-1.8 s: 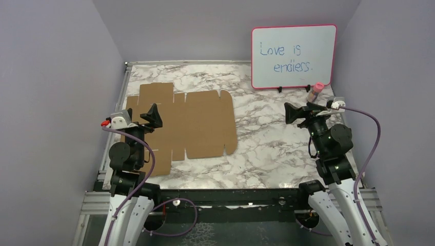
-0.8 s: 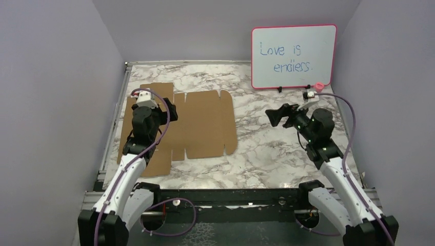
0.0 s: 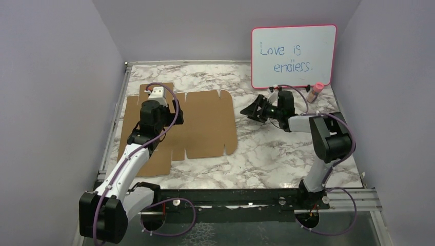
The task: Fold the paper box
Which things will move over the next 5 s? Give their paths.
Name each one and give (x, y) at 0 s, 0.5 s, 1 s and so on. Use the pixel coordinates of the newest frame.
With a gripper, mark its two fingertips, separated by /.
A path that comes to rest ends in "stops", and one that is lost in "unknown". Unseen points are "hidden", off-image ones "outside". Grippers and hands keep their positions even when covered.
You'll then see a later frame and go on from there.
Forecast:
flat brown cardboard box blank: (175, 127) (175, 127) (175, 127) (185, 131) (201, 128) (209, 133) (211, 134) (211, 135) (211, 135) (213, 137) (215, 143)
robot's left gripper: (161, 112)/(181, 111) (163, 111)/(183, 111) (165, 110)/(185, 111) (165, 110)/(185, 110) (163, 109)/(183, 108) (160, 110)/(180, 106) (158, 121)/(176, 113) (156, 139)/(172, 128) (149, 156)/(162, 141) (150, 156)/(163, 141) (155, 142)/(169, 130)
robot's right gripper: (241, 112)/(247, 116) (231, 109)/(235, 113) (229, 110)/(230, 111) (236, 115)/(236, 115) (255, 122)/(255, 122) (264, 138)/(265, 140) (266, 130)/(276, 136) (252, 115)/(266, 116) (241, 111)/(254, 111) (239, 117)/(252, 117) (249, 139)/(263, 138)

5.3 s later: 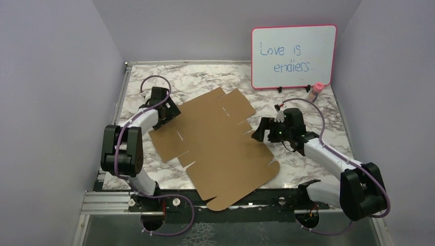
flat brown cardboard box blank: (215, 145) (215, 145) (215, 145) (216, 147) (217, 151) stops
robot's left gripper: (160, 125)/(176, 114) (150, 121)/(164, 109) (155, 121)/(166, 110) (159, 118)/(170, 108) (167, 114)/(179, 105) (165, 112)/(177, 104) (166, 114)/(177, 106) (171, 113)/(178, 108) (175, 112)/(178, 110) (184, 110)/(184, 110) (188, 105)/(188, 105)
robot's right gripper: (253, 135)/(268, 136) (247, 107)/(262, 107) (247, 98)/(261, 99) (246, 104)/(252, 105) (256, 111)/(256, 112) (259, 112)/(265, 114) (226, 100)/(232, 100) (220, 108)/(226, 109) stops

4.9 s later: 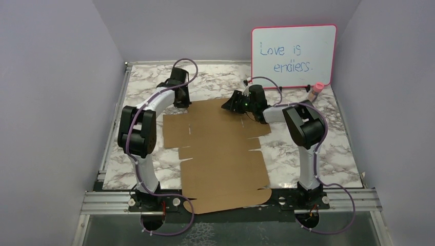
robot's left gripper: (187, 106)/(187, 106) (190, 104)/(191, 104) (174, 101)/(186, 99) (161, 125)/(173, 119) (162, 129)/(173, 123) (166, 127)/(168, 126) (174, 124)/(174, 124) (178, 121)/(178, 121) (186, 119)/(186, 119) (197, 118)/(197, 118) (196, 118)/(200, 120)
robot's right gripper: (222, 107)/(228, 108) (223, 106)/(230, 108) (223, 106)/(230, 107) (222, 114)/(228, 115) (221, 117)/(227, 118) stops

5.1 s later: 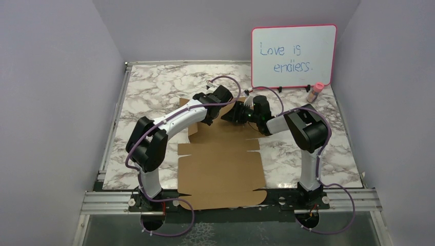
robot's left gripper: (195, 118)/(201, 120) (177, 113)/(193, 113) (167, 141)/(182, 136) (177, 147)/(190, 141) (178, 149)/(190, 143) (185, 145)/(192, 143) (197, 140)/(203, 139) (181, 141)/(191, 138) (182, 149)/(189, 145) (186, 147)/(187, 146) (196, 141)/(197, 140)

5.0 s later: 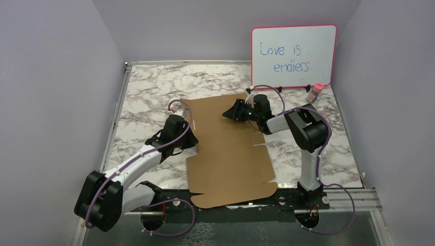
robot's left gripper: (197, 141)/(198, 140) (194, 136)/(197, 136) (194, 116)/(204, 115) (201, 106)/(214, 104) (206, 107)/(219, 105) (207, 107)/(220, 105) (211, 107)/(224, 106) (211, 107)/(224, 106) (212, 107)/(225, 106) (212, 108)/(225, 107) (215, 120)/(229, 120)
robot's right gripper: (223, 115)/(229, 116) (223, 115)/(229, 116) (229, 106)/(238, 106) (251, 91)/(261, 94) (249, 93)/(258, 96) (248, 95)/(256, 97) (248, 97)/(253, 98) (242, 93)/(246, 94) (235, 97)/(241, 97) (251, 92)/(260, 92) (269, 113)/(278, 116)

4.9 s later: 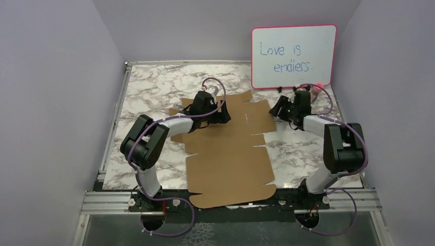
robot's left gripper: (216, 117)/(229, 117) (215, 121)/(229, 121) (216, 121)/(229, 121) (216, 120)/(229, 121) (216, 120)/(230, 121) (216, 121)/(229, 121) (215, 121)/(228, 121) (216, 127)/(230, 128) (216, 134)/(230, 136) stops
robot's right gripper: (270, 111)/(278, 114) (270, 115)/(271, 116) (264, 111)/(265, 111) (259, 110)/(260, 109) (248, 110)/(248, 110) (241, 111)/(242, 110) (243, 112)/(251, 108) (256, 130)/(270, 128) (255, 139)/(268, 139) (251, 140)/(263, 140) (247, 138)/(256, 137)

